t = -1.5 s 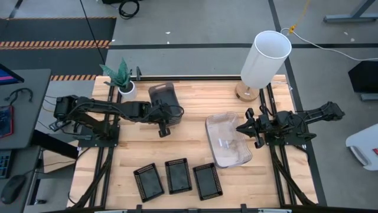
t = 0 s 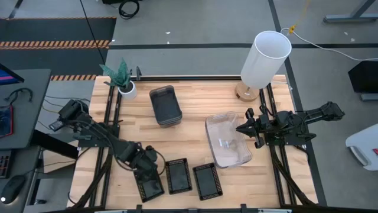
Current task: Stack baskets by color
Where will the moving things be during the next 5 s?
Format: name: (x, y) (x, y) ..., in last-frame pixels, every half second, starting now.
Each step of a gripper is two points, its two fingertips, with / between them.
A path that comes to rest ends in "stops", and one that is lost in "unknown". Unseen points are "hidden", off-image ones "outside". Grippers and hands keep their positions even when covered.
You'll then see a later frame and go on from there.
black mesh basket: (149, 182) (149, 183) (149, 183) (144, 184) (163, 179) (179, 171) (177, 176) stops
robot's left gripper: (144, 164)/(146, 170) (144, 165)/(146, 174) (145, 169)/(146, 172) (140, 170)/(140, 170) (160, 163)/(160, 164) (175, 155)/(175, 155) (173, 160)/(173, 161) (171, 159)/(172, 162) (181, 152)/(182, 159) (184, 152)/(185, 158) (202, 163)/(203, 168)

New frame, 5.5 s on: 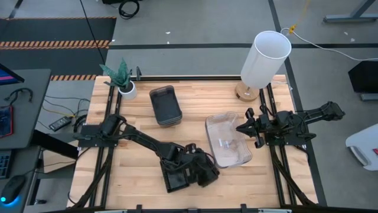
black mesh basket: (203, 169) (202, 172) (202, 172) (200, 171) (194, 170) (182, 170) (172, 175) (171, 179) stops
robot's left gripper: (202, 164)/(202, 170) (199, 159)/(200, 164) (193, 154)/(195, 163) (194, 158)/(194, 160) (195, 155)/(195, 155) (181, 153)/(181, 154) (173, 157)/(173, 158) (173, 162)/(173, 163) (174, 159)/(173, 165) (173, 151)/(171, 158) (164, 148)/(164, 151)

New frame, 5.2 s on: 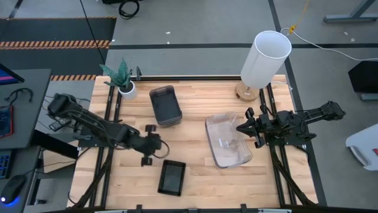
robot's left gripper: (162, 146)/(161, 147) (154, 133)/(154, 133) (148, 128)/(148, 128) (144, 124)/(144, 124) (146, 130)/(146, 130) stops

